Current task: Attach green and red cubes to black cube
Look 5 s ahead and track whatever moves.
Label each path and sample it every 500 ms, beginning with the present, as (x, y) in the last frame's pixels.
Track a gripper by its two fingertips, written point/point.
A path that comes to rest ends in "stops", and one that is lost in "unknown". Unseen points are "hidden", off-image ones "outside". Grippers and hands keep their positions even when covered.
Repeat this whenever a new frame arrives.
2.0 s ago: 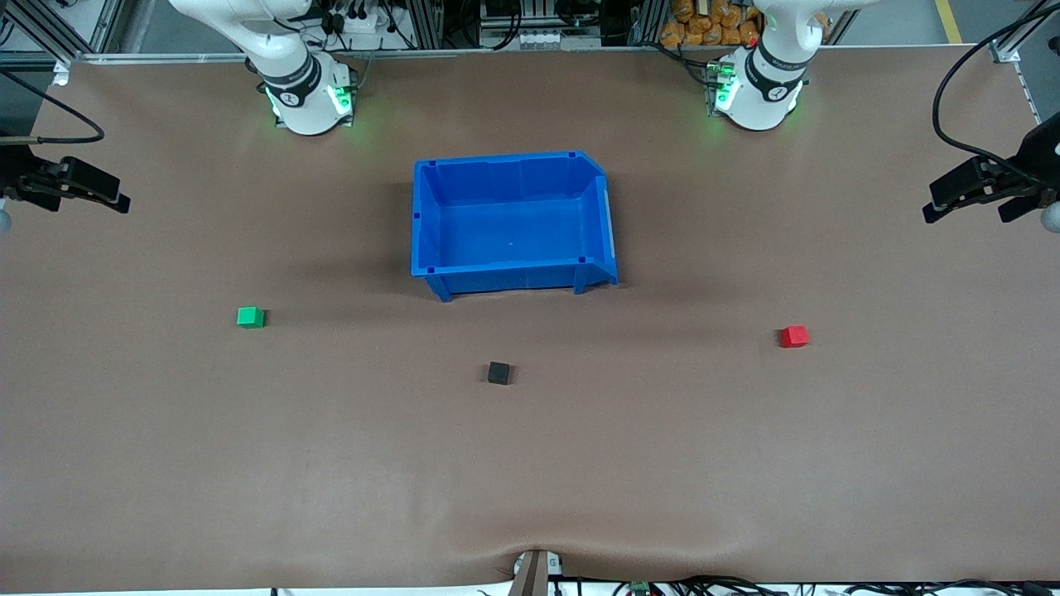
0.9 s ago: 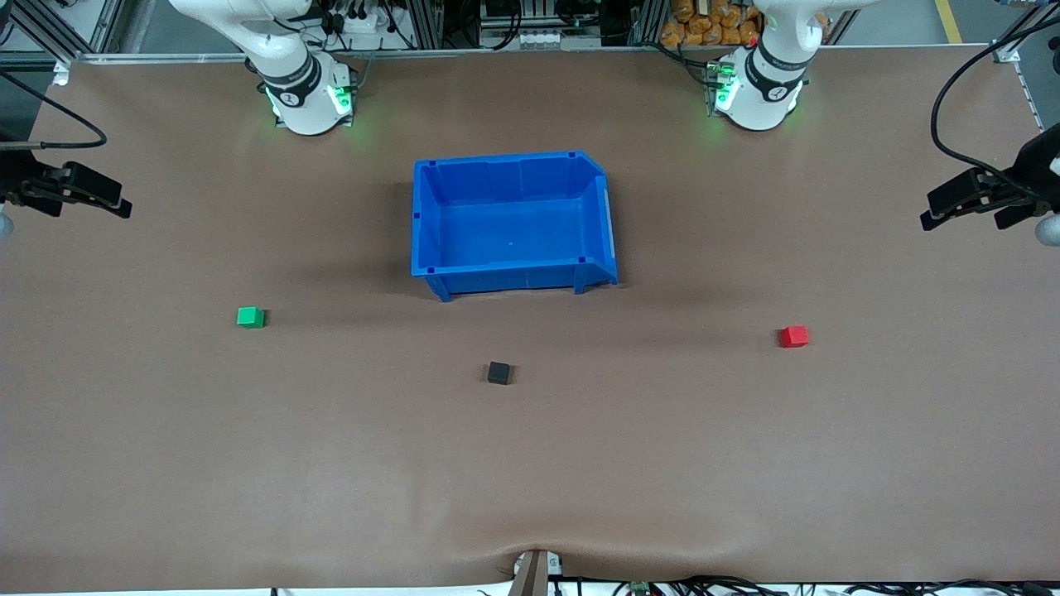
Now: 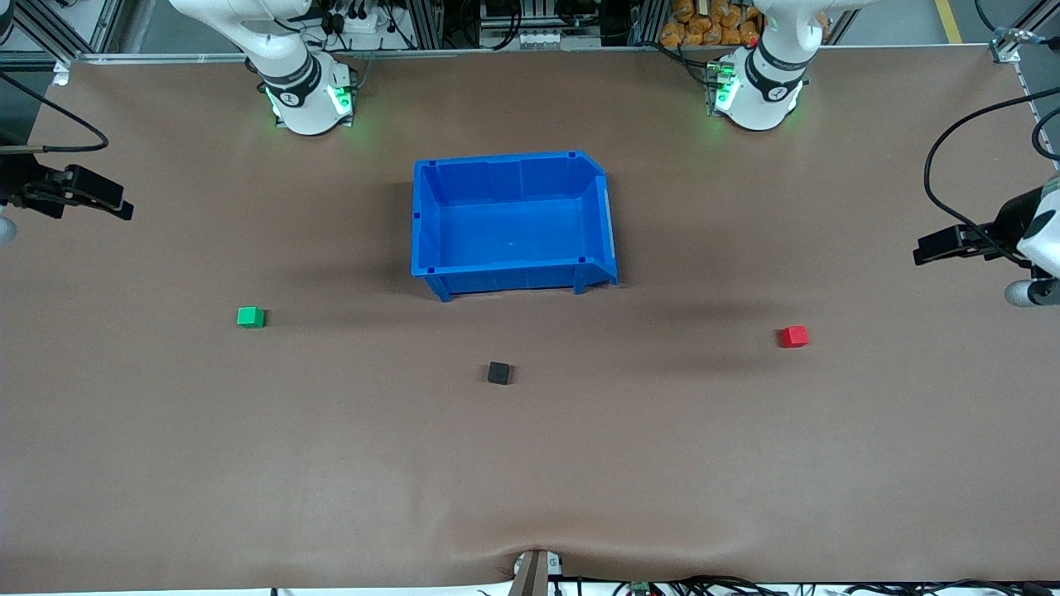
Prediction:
robot's left gripper: (919, 262)/(984, 257) (920, 266)/(983, 260) (914, 285)/(975, 279) (896, 304)/(955, 299) (863, 313)/(921, 311) (843, 322)/(897, 321) (834, 322)/(885, 320) (822, 339)/(871, 338) (792, 349)/(837, 349) (786, 349)/(829, 348) (780, 345)/(815, 344)
robot's right gripper: (66, 213)/(130, 214) (71, 219)/(134, 220) (92, 226)/(153, 227) (114, 237)/(171, 238) (146, 257)/(198, 259) (171, 277)/(220, 279) (206, 306)/(250, 308) (219, 328)/(262, 327) (226, 325)/(267, 323) (229, 320)/(269, 319) (243, 320)/(259, 320)

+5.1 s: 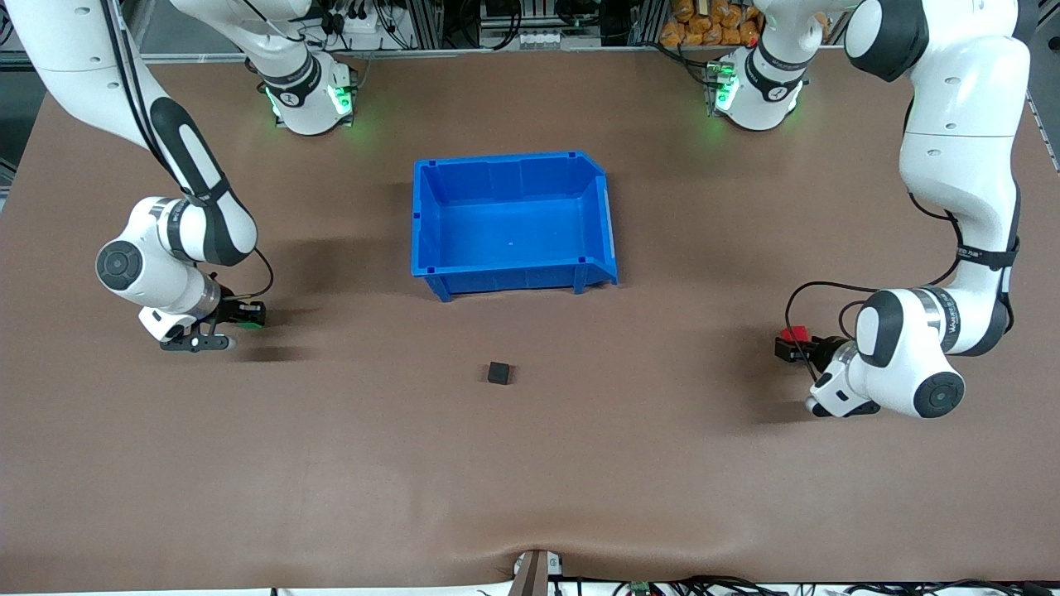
green cube: (250, 318) (250, 318) (250, 318) (250, 319) (249, 320) (246, 322) (236, 324) (214, 333) (199, 348) (227, 363) (281, 375)
red cube: (793, 336) (795, 336) (797, 336) (798, 336) (799, 341) (797, 348) (776, 355) (712, 369) (635, 386) (568, 386) (536, 377)
robot's left gripper: (779, 345)/(813, 343) (779, 345)/(810, 344) (784, 345)/(808, 344) (789, 346)/(806, 345) (789, 349)/(806, 348) (793, 360)/(809, 356) (774, 366)/(789, 356) (712, 380)/(720, 362) (624, 398)/(626, 379) (567, 397)/(567, 379) (541, 387)/(542, 369)
robot's right gripper: (243, 320)/(259, 320) (243, 321)/(259, 320) (242, 322)/(259, 321) (241, 322)/(258, 322) (241, 323)/(258, 323) (239, 325)/(256, 323) (228, 328)/(245, 322) (208, 337)/(224, 328) (186, 355)/(200, 341) (230, 372)/(238, 352) (279, 390)/(284, 369)

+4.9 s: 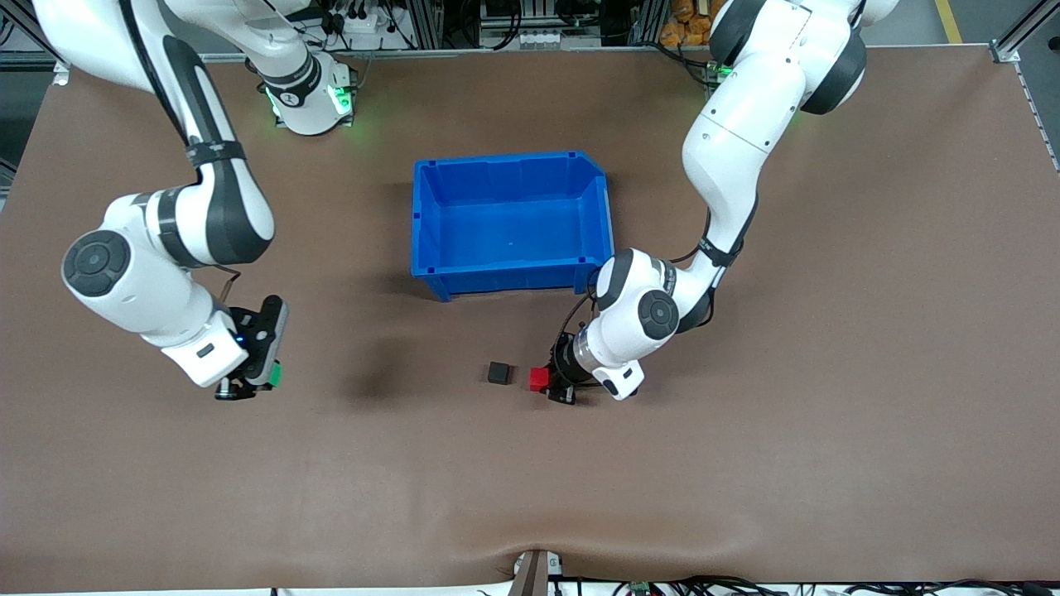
green cube: (270, 374) (317, 378) (353, 376) (379, 375) (389, 376) (406, 374) (438, 372) (460, 370) (472, 367) (480, 367) (483, 368)
red cube: (540, 379) (525, 372) stops
robot's left gripper: (544, 388)/(544, 370) (525, 378)/(527, 361) (524, 379)/(525, 362) (523, 380)/(523, 362) (523, 381)/(522, 361) (532, 401)/(531, 358) (580, 417)/(583, 370) (637, 423)/(651, 378) (713, 422)/(744, 386) (823, 399)/(866, 370) (930, 330)/(997, 312)
robot's right gripper: (265, 386)/(271, 366) (322, 401)/(325, 380) (355, 389)/(358, 369) (376, 386)/(380, 367) (388, 385)/(392, 366) (402, 385)/(406, 366) (433, 381)/(437, 362) (464, 379)/(468, 361) (466, 376)/(471, 359) (478, 373)/(482, 356) (480, 375)/(484, 357)

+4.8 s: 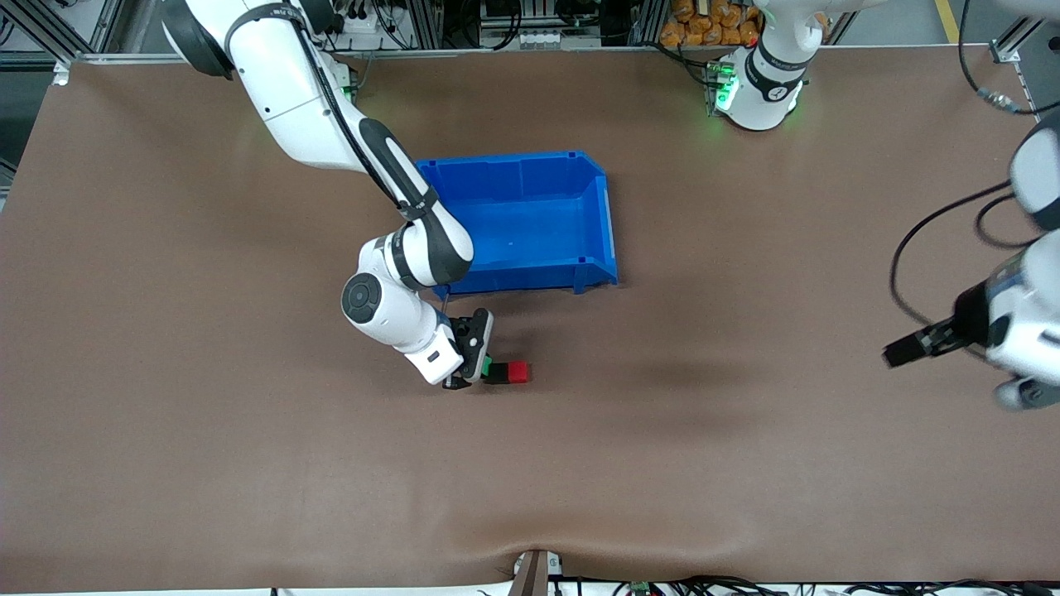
robot's left gripper: (890, 364)/(950, 343) (933, 275)/(1007, 266) (919, 266)/(987, 258) (934, 241)/(999, 231) (946, 241)/(1013, 232) (958, 237)/(1028, 231) (952, 237)/(1021, 230) stops
robot's right gripper: (480, 374)/(484, 357) (482, 378)/(486, 360) (482, 384)/(487, 358) (478, 394)/(487, 351) (470, 396)/(481, 352) (441, 400)/(463, 356) (370, 380)/(405, 338) (238, 330)/(275, 295) (150, 269)/(200, 247) (101, 215)/(162, 214) (70, 191)/(134, 195)

